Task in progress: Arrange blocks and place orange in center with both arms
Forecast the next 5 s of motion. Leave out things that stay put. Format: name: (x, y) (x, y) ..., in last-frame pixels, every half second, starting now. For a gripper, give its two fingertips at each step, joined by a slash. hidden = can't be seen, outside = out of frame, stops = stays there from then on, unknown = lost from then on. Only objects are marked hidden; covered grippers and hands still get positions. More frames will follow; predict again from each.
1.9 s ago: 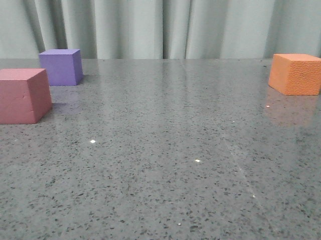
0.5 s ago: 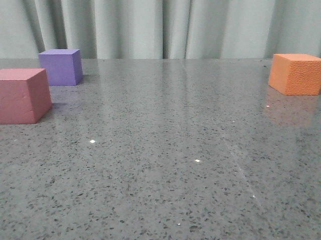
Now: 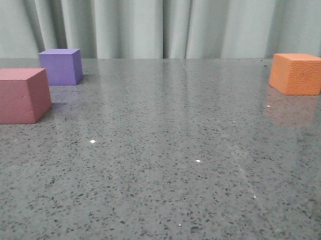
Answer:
orange foam block: (296, 74) (296, 74) (296, 74) (296, 74) (283, 68) (223, 49) (173, 74) (164, 73) (162, 77) stops
robot's right gripper: outside outside (298, 3)/outside (282, 51)/(317, 52) (280, 68)/(306, 69) (197, 37)/(224, 41) (159, 66)/(187, 69) (152, 65)/(180, 70) (147, 56)/(185, 63) outside outside

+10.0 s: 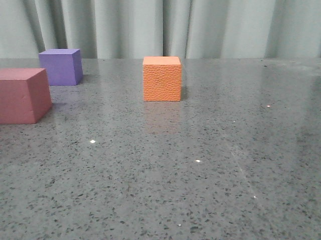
orange foam block: (161, 79) (161, 79) (161, 79) (161, 79) (161, 79) (161, 79) (161, 79) (158, 59) (120, 20) (55, 8) (35, 29)
robot's left gripper: outside outside outside (145, 10)/(184, 3) (143, 39)/(181, 35) (142, 39)/(179, 36) (144, 73)/(180, 71) (152, 70)/(175, 70) outside outside (26, 31)/(52, 31)

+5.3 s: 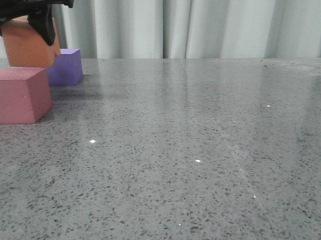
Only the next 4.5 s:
orange foam block: (31, 42) (42, 64) (48, 76) stops
robot's left gripper: (24, 36)/(49, 36) (37, 63)/(61, 63) (40, 71)/(72, 70) (37, 66)/(76, 65) outside outside outside outside outside outside

